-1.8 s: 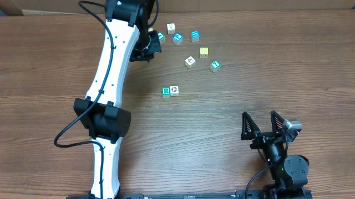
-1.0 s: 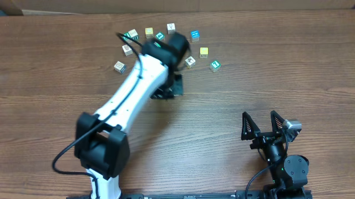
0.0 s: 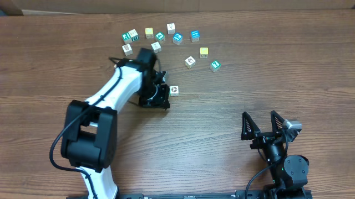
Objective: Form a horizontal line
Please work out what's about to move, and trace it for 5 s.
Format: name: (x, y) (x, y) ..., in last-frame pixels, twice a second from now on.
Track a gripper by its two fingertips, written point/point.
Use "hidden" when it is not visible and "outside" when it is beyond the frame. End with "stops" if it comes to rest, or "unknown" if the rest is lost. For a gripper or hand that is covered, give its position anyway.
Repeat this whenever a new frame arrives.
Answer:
robot's left gripper: (168, 107)/(169, 107) (166, 115)/(167, 115) (164, 110)/(164, 110) (164, 107)/(164, 107) (165, 104)/(165, 104) (167, 104)/(167, 104) (166, 103)/(166, 103) (167, 101)/(167, 101) stops

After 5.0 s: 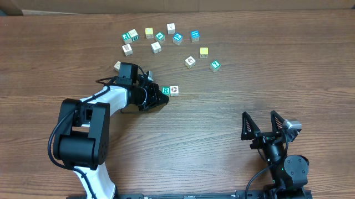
robot's left gripper: (168, 100)/(168, 100) (167, 108)/(167, 108) (152, 91)/(152, 91) (155, 94)/(155, 94) (155, 92)/(156, 92) (159, 96)/(159, 96) stops

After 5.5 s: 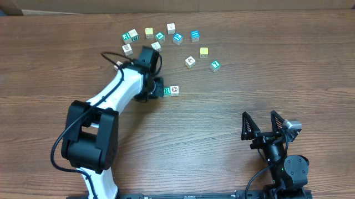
white picture block: (128, 50) hidden hidden (128, 50) hidden (128, 50) (128, 51) (130, 47) (167, 63) hidden hidden
robot's left gripper: (156, 94)/(156, 94) (120, 32)/(138, 29) (116, 42)/(131, 39) (118, 47)/(129, 43) (124, 54)/(134, 50) (125, 50)/(133, 47) (126, 50)/(132, 48) (128, 45)/(133, 43) (167, 61)/(172, 60) (187, 79)/(192, 78) (184, 85)/(189, 85)

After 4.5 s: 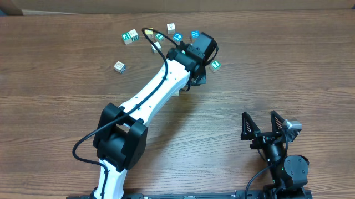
robot's left gripper: (187, 79)/(192, 78) (184, 85)/(189, 85) (184, 86)/(189, 85) (186, 86)/(191, 86) (186, 86)/(191, 85) (184, 88)/(192, 88) (186, 76)/(197, 75) (128, 63)/(154, 56) (104, 64)/(128, 53) stops

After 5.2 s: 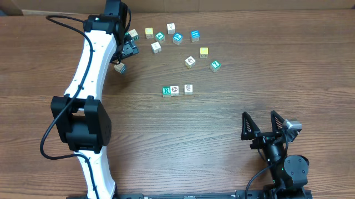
robot's right gripper: (246, 114)/(271, 111) (246, 114)/(271, 111) (246, 114)/(271, 111) (245, 118)/(270, 113) (254, 103)/(284, 101) (249, 89)/(267, 90) (240, 92)/(260, 95) (211, 90)/(226, 89) (201, 89)/(204, 89) (215, 86)/(216, 86) (219, 84)/(219, 84)

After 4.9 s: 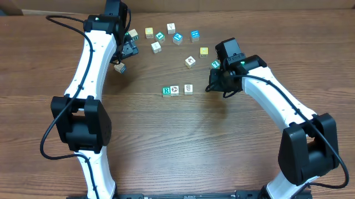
robot's right gripper: (217, 85)/(217, 85) (228, 86)/(228, 86) (221, 85)/(221, 85) (203, 83)/(203, 83) (202, 85)/(202, 85) (202, 88)/(202, 88) (201, 88)/(201, 88) (199, 88)/(199, 88) (196, 88)/(196, 88) (193, 89)/(193, 89) (189, 90)/(189, 90)

